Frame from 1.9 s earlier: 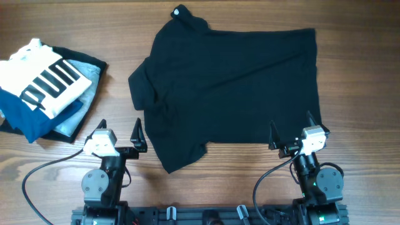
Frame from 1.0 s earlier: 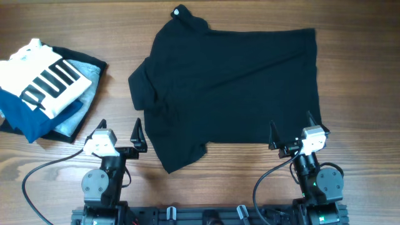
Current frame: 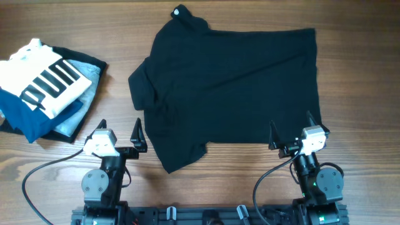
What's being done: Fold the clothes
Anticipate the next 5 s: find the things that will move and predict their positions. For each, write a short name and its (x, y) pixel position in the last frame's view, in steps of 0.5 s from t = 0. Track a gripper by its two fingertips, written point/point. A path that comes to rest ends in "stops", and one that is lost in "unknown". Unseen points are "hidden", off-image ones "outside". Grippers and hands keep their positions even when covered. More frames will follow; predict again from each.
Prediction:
robot's left gripper: (105, 120)/(137, 119) (105, 120)/(137, 119) (110, 124)/(140, 120) (134, 135)/(161, 129) (139, 142)/(161, 135) (151, 136)/(155, 134) (158, 142)/(167, 139) (155, 153)/(155, 153) (155, 151)/(155, 151) (155, 151)/(155, 151) (153, 144)/(153, 144)
robot's right gripper: (272, 119)/(306, 112) (273, 119)/(306, 113) (280, 114)/(311, 119) (276, 113)/(306, 124) (301, 126)/(323, 150) (300, 126)/(322, 150) (300, 126)/(322, 150) (301, 128)/(321, 151) (300, 135)/(316, 159) (314, 136)/(315, 137) (316, 150)/(316, 151)

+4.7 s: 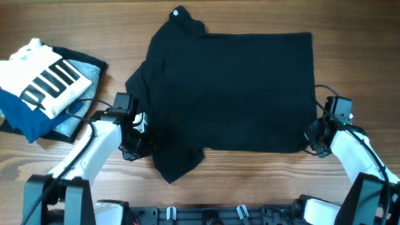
black t-shirt: (223, 94) (224, 91) (225, 88) (226, 85) (226, 85) (226, 86) (224, 95) (224, 103) stops
robot's left gripper: (155, 152)/(155, 152) (152, 152)/(152, 152) (151, 114)/(151, 114) (156, 85)/(156, 85) (149, 92)/(162, 85) (136, 118)/(152, 110) (144, 119)/(144, 119) (130, 131)/(149, 121) (154, 127)/(168, 120) (175, 138)/(188, 131) (177, 135)/(190, 132)
robot's right gripper: (312, 141)/(312, 141) (322, 153)/(322, 154) (324, 123)/(324, 123) (313, 93)/(313, 94) (310, 87)/(320, 97) (306, 116)/(317, 126) (307, 125)/(307, 126) (303, 137)/(314, 148) (302, 127)/(312, 137) stops

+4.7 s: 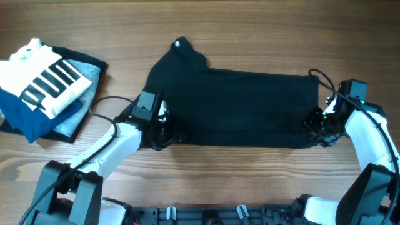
robot's left gripper: (177, 138)/(188, 131) (174, 133)/(186, 133) (182, 133)/(182, 133) (183, 124)/(183, 124) (183, 124)/(183, 124) (183, 124)/(183, 124) (181, 123)/(181, 123) (167, 126)/(167, 127) (170, 124)/(170, 124) (173, 120)/(174, 120) (180, 114)/(183, 115)
robot's right gripper: (299, 126)/(311, 137) (299, 126)/(311, 136) (299, 126)/(311, 136) (296, 124)/(308, 135) (295, 124)/(307, 137) (301, 122)/(309, 132) (304, 129)/(304, 129) (319, 136)/(319, 137) (328, 144)/(328, 144) (329, 152)/(329, 152) (327, 130)/(327, 130)

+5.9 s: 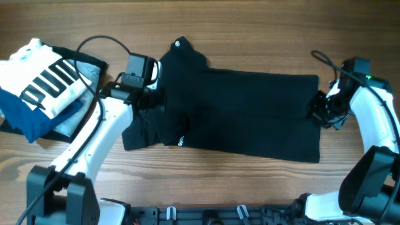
robot's left gripper: (155, 95)/(157, 95) (155, 125)/(164, 125) (153, 125)/(165, 124) (161, 124)/(161, 124) (158, 117)/(159, 117) (145, 103)/(152, 101) (143, 129)/(143, 129) (141, 147)/(144, 145) (139, 134)/(151, 128) (128, 95)/(149, 91) (129, 83)/(150, 80)
robot's right gripper: (308, 117)/(313, 120) (297, 137)/(302, 140) (295, 141)/(300, 144) (295, 141)/(300, 145) (295, 141)/(300, 145) (295, 141)/(300, 145) (301, 146)/(305, 150) (304, 147)/(309, 151) (303, 145)/(311, 151) (305, 110)/(324, 123) (307, 101)/(329, 115)

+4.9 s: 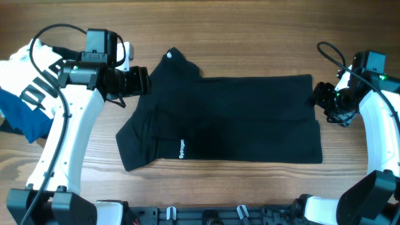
black t-shirt: (220, 116) (220, 116) (220, 116) (220, 116) (220, 117) (220, 117) (220, 117) (220, 119) (219, 131) (218, 137) (218, 139)
robot's left gripper: (128, 87)/(150, 84) (140, 61)/(158, 58) (156, 63)/(168, 62) (163, 69)/(163, 69) (159, 75)/(159, 75) (159, 77)/(159, 77) (159, 76)/(159, 76) (159, 74)/(159, 74) (148, 106)/(148, 106) (142, 131)/(142, 131) (139, 154)/(144, 152)
robot's right gripper: (307, 102)/(328, 116) (307, 95)/(331, 110) (308, 94)/(331, 108) (307, 96)/(329, 109) (298, 74)/(318, 85) (302, 73)/(309, 78) (307, 80)/(308, 80) (312, 87)/(312, 87) (328, 111)/(328, 111) (330, 126)/(330, 127) (322, 135)/(338, 143)

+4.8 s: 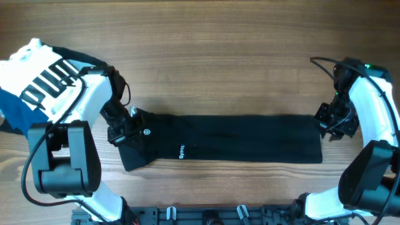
black t-shirt: (218, 139) (218, 139) (218, 139) (218, 139) (218, 139) (218, 139) (219, 138) (224, 108) (224, 101) stops
robot's left gripper: (143, 149)/(143, 149) (139, 130)/(144, 127) (141, 131)/(151, 129) (144, 139)/(144, 138) (137, 125)/(143, 122) (148, 136)/(155, 134) (152, 144)/(158, 142) (154, 106)/(163, 103) (144, 107)/(158, 102) (135, 106)/(152, 99) (135, 107)/(152, 99)
robot's right gripper: (325, 138)/(330, 140) (303, 125)/(318, 133) (300, 123)/(316, 131) (301, 124)/(317, 131) (302, 124)/(320, 133) (298, 131)/(319, 142) (287, 134)/(306, 146) (294, 92)/(308, 104) (299, 84)/(323, 94) (303, 101)/(329, 104) (300, 107)/(302, 107)

